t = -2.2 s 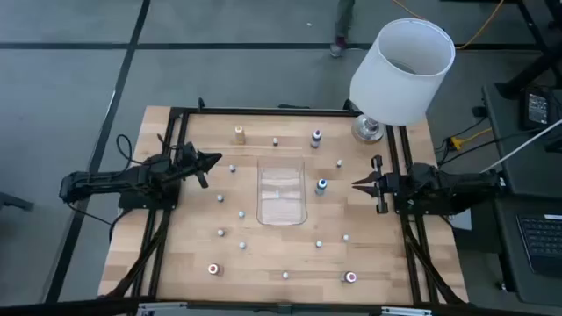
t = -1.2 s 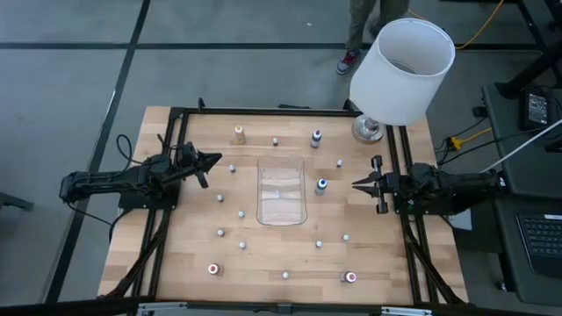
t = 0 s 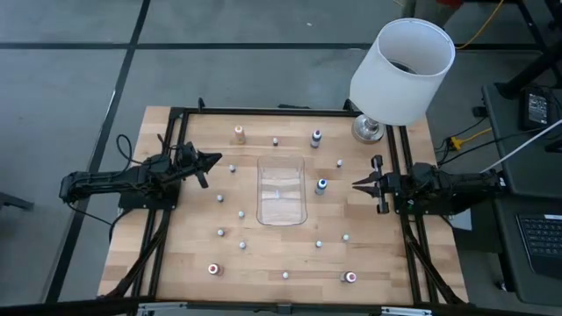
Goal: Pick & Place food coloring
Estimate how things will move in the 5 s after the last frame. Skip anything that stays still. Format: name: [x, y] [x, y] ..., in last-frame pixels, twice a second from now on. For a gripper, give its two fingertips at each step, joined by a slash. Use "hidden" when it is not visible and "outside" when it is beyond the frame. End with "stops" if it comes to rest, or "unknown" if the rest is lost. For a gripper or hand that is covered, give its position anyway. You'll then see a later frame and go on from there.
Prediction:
robot's left gripper: [222, 154]/[222, 155] [222, 154]/[222, 155] [219, 148]/[219, 149] [218, 146]/[218, 146] [217, 144]/[217, 145] [218, 147]/[218, 147] stops
robot's right gripper: [353, 187]/[352, 184] [360, 174]/[360, 172] [362, 168]/[362, 165] [359, 165]/[360, 162] [345, 169]/[349, 161] [339, 168]/[348, 160] [339, 166]/[347, 157] [336, 165]/[343, 158] [338, 164]/[341, 161] [338, 164]/[340, 162] [355, 159]/[356, 156]

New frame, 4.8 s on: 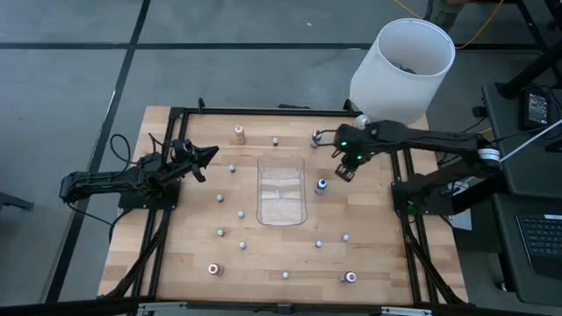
small white-capped food coloring bottle: hidden [365, 157] [328, 163] hidden hidden hidden hidden hidden hidden [276, 180] [276, 180]
robot's left gripper: [218, 147]/[219, 148] [220, 149]/[220, 150] [220, 150]/[220, 151] [222, 155]/[222, 156] [222, 155]/[222, 156] [222, 155]/[222, 156] [222, 156]/[223, 157] stops
robot's right gripper: [345, 164]/[347, 161] [366, 156]/[367, 153] [315, 171]/[316, 167] [286, 185]/[286, 181] [277, 187]/[277, 184] [275, 184]/[275, 180] [275, 182]/[275, 178] [276, 183]/[275, 175] [286, 169]/[286, 160] [355, 175]/[356, 167] [369, 207]/[370, 198]

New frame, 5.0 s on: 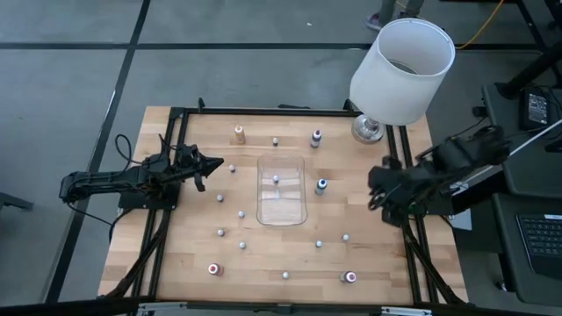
robot's right gripper: [369, 207]/[370, 198] [361, 233]/[363, 226] [352, 237]/[360, 227] [342, 240]/[351, 229] [343, 240]/[351, 230] [347, 239]/[350, 235] [347, 239]/[348, 237] [347, 239]/[347, 238] [342, 243]/[348, 236] [341, 238]/[346, 231] [343, 236]/[345, 233]

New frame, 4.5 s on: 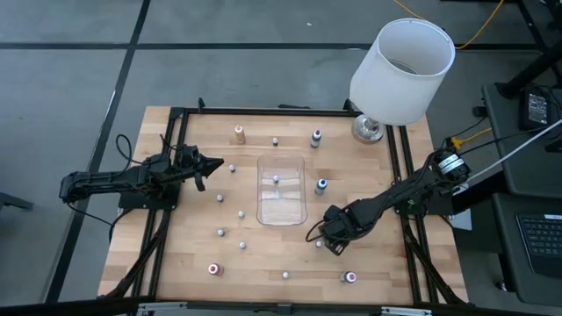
small white-capped food coloring bottle: hidden hidden hidden [357, 186] [334, 176] [305, 162] hidden hidden hidden hidden hidden
robot's right gripper: [341, 238]/[346, 231] [343, 236]/[345, 233] [348, 225]/[349, 222] [358, 191]/[360, 188] [336, 177]/[337, 174] [304, 159]/[304, 155] [301, 163]/[301, 160] [291, 172]/[292, 169] [287, 166]/[287, 162] [287, 175]/[287, 172] [282, 178]/[282, 175]

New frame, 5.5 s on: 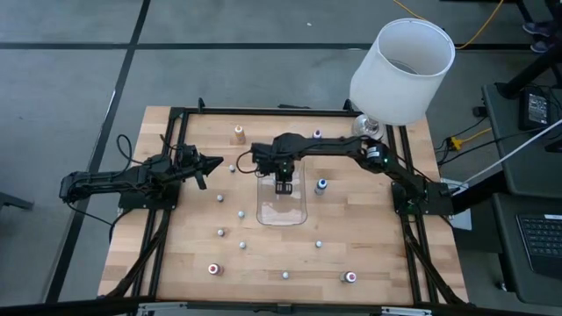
robot's right gripper: [284, 179]/[284, 176] [284, 181]/[284, 176] [286, 179]/[286, 172] [295, 175]/[295, 167] [329, 169]/[330, 160] [344, 209]/[341, 199] [346, 239]/[342, 229] [330, 246]/[329, 237] [317, 247]/[321, 234] stops

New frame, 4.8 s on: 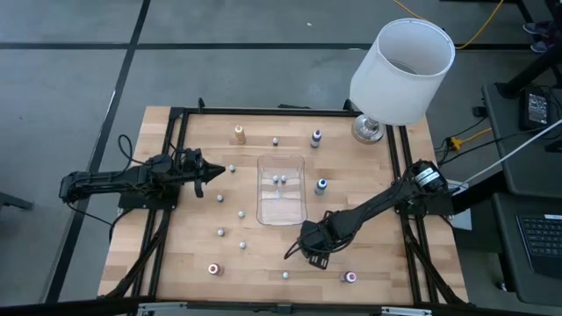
robot's right gripper: [318, 250]/[322, 238] [319, 249]/[323, 238] [318, 247]/[320, 242] [319, 247]/[320, 243] [330, 231]/[332, 226] [322, 215]/[324, 211] [300, 175]/[301, 171] [298, 167]/[300, 163] [290, 179]/[291, 175] [287, 183]/[288, 179] [289, 191]/[290, 188]

